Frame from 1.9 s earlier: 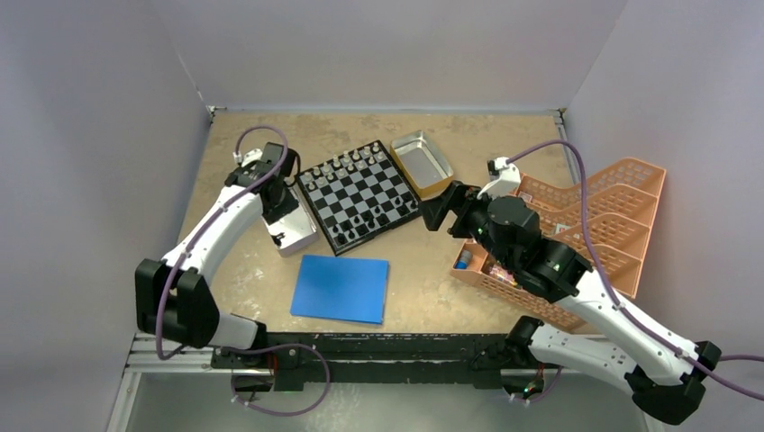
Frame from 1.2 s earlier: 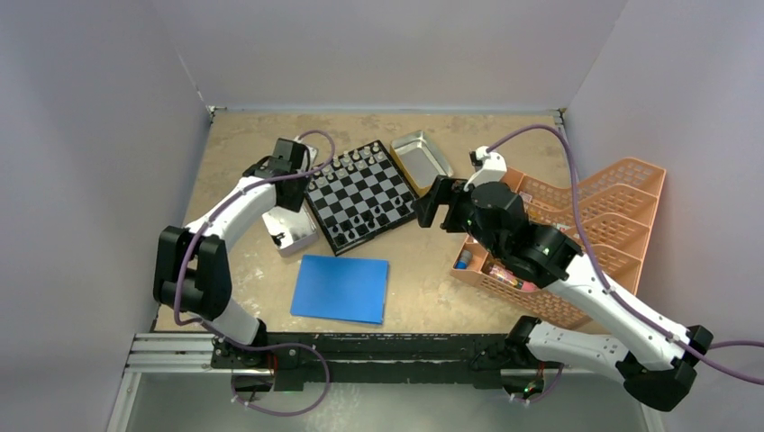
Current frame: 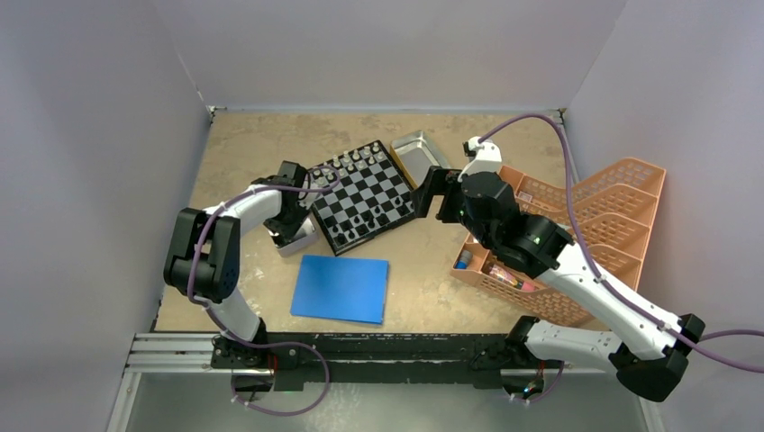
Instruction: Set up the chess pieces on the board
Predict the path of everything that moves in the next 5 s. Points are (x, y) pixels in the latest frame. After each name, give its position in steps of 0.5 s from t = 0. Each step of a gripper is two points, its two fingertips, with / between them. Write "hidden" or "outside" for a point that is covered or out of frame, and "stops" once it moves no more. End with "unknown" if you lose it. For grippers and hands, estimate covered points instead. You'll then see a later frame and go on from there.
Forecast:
black chess piece: (281, 236) (281, 236) (282, 230) (281, 215) (304, 215) (327, 215) (337, 217) (346, 219) (347, 221) (360, 253) (370, 284)
robot's left gripper: (277, 233)/(286, 239) (278, 227)/(285, 232) (281, 226)/(284, 228) (285, 200)/(288, 202) (297, 158)/(300, 158) (327, 210)/(329, 210) (333, 210)/(335, 210) (345, 215)/(346, 215) (346, 218)/(346, 218) (348, 222)/(349, 223) (349, 214)/(350, 214)
robot's right gripper: (414, 192)/(450, 192) (415, 191)/(452, 192) (416, 190)/(453, 191) (420, 180)/(456, 182) (388, 188)/(419, 188) (378, 215)/(390, 209) (346, 238)/(358, 222) (340, 227)/(349, 215) (338, 227)/(341, 223) (348, 235)/(350, 231) (370, 246)/(392, 214)

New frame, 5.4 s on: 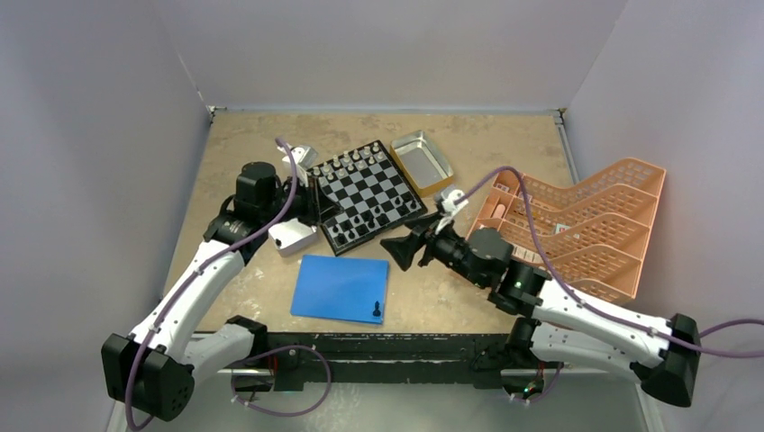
black chess piece: (377, 309) (403, 306) hidden hidden hidden hidden hidden (370, 280) (355, 286) (356, 278) (353, 276)
robot's left gripper: (340, 207)/(343, 208) (315, 213)/(324, 217) (306, 220)/(317, 225) (303, 220)/(314, 225) (302, 220)/(313, 225) (306, 223)/(318, 228) (339, 234)/(345, 248) (344, 253)/(342, 273) (356, 264)/(352, 281) stops
robot's right gripper: (381, 240)/(403, 223) (388, 274)/(401, 270) (401, 298)/(413, 295) (389, 288)/(397, 287) (389, 289)/(396, 289) (389, 285)/(390, 285) (392, 279)/(392, 279) (376, 283)/(376, 283) (357, 289)/(357, 288) (359, 280)/(360, 280) (357, 278)/(357, 278)

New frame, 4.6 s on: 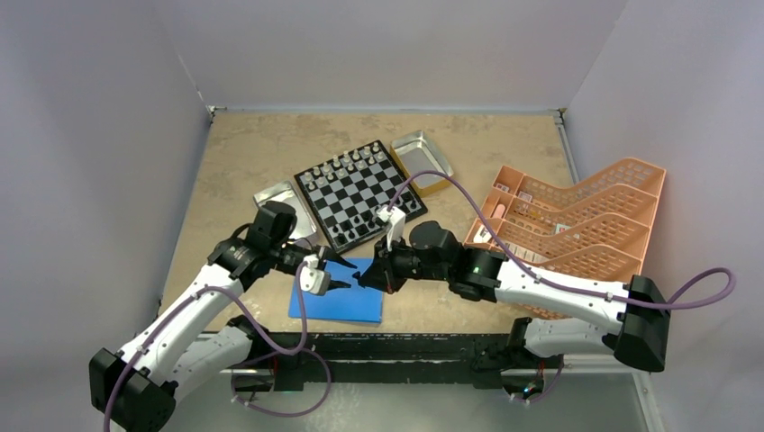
black chess piece: (357, 276) (352, 276) (357, 264) (362, 253) (368, 239) (367, 227) (365, 226) (364, 224) (365, 223) hidden hidden
robot's left gripper: (357, 269)/(352, 285) (358, 269)/(353, 285) (357, 273)/(354, 281) (360, 256)/(359, 264) (361, 231)/(362, 238) (361, 221)/(363, 226) (360, 220)/(363, 225) (360, 220)/(363, 225) (359, 217)/(362, 225) (338, 211)/(352, 226) (302, 218)/(333, 242)
robot's right gripper: (360, 279)/(360, 278) (355, 279)/(355, 279) (354, 280)/(354, 279) (360, 263)/(364, 259) (385, 235)/(392, 231) (367, 226)/(372, 224) (368, 220)/(375, 219) (367, 223)/(371, 222) (367, 218)/(367, 218) (385, 204)/(386, 204) (389, 211)/(390, 211)

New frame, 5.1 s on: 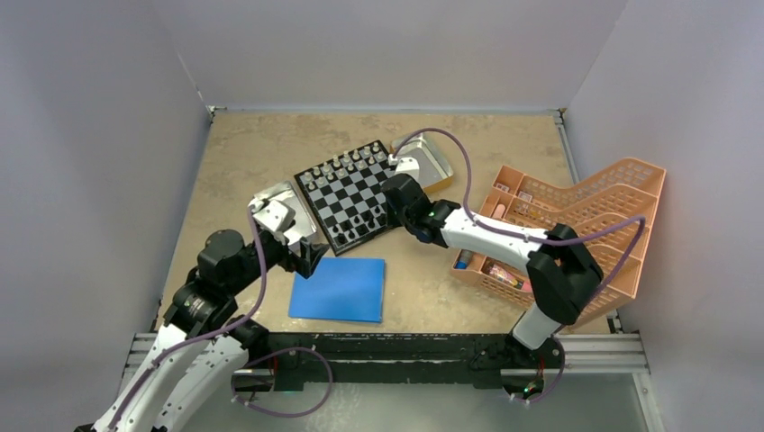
robot's left gripper: (297, 220)/(329, 244) (292, 218)/(325, 241) (291, 219)/(325, 240) (290, 218)/(324, 240) (289, 218)/(323, 239) (276, 219)/(314, 231) (274, 218)/(313, 225) (279, 209)/(301, 228) (279, 218)/(291, 233) (279, 226)/(286, 235) (278, 232)/(285, 241)
robot's right gripper: (391, 210)/(393, 210) (399, 203)/(400, 203) (395, 208)/(396, 208) (394, 209)/(396, 209) (392, 210)/(395, 209) (391, 212)/(398, 211) (394, 186)/(403, 185) (406, 199)/(413, 197) (399, 213)/(405, 210) (398, 212)/(404, 209) (403, 209)/(410, 206)

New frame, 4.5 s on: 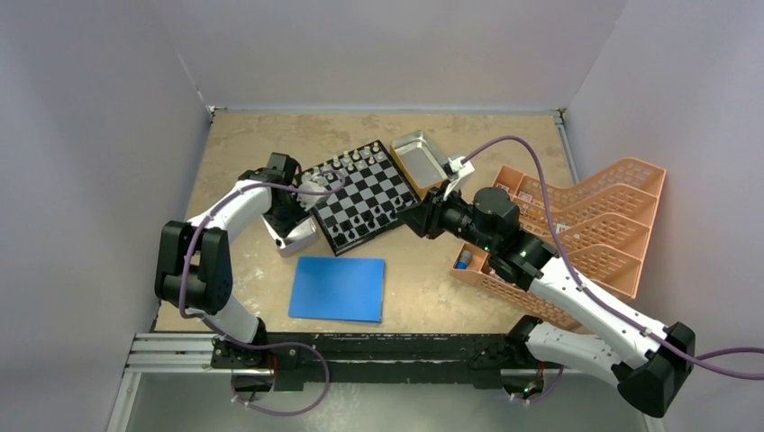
black chess pawn: (277, 241) (277, 241) (280, 238) (286, 228) hidden hidden hidden (387, 200) stops
robot's left gripper: (279, 227)/(286, 236) (278, 233)/(285, 241) (279, 239)/(281, 241) (290, 224)/(291, 226) (294, 207)/(295, 209) (340, 173)/(342, 174) (386, 200)/(388, 202) (390, 202)/(392, 204) (389, 200)/(391, 201) (388, 203)/(391, 206) (387, 204)/(392, 208)
robot's right gripper: (398, 212)/(404, 209) (404, 209)/(410, 206) (406, 211)/(413, 207) (404, 211)/(411, 208) (404, 211)/(411, 207) (420, 210)/(428, 206) (439, 209)/(449, 205) stops

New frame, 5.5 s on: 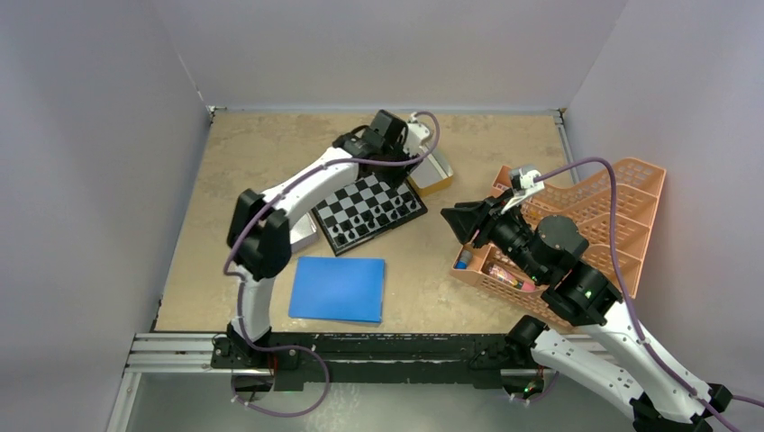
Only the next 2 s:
robot's left gripper: (388, 167)/(402, 182) (342, 151)/(369, 167) (316, 228)/(339, 241) (302, 243)/(326, 253) (302, 243)/(327, 252)
robot's right gripper: (442, 208)/(454, 203) (431, 212)/(462, 202) (425, 217)/(454, 212) (424, 211)/(452, 212) (428, 210)/(456, 210)

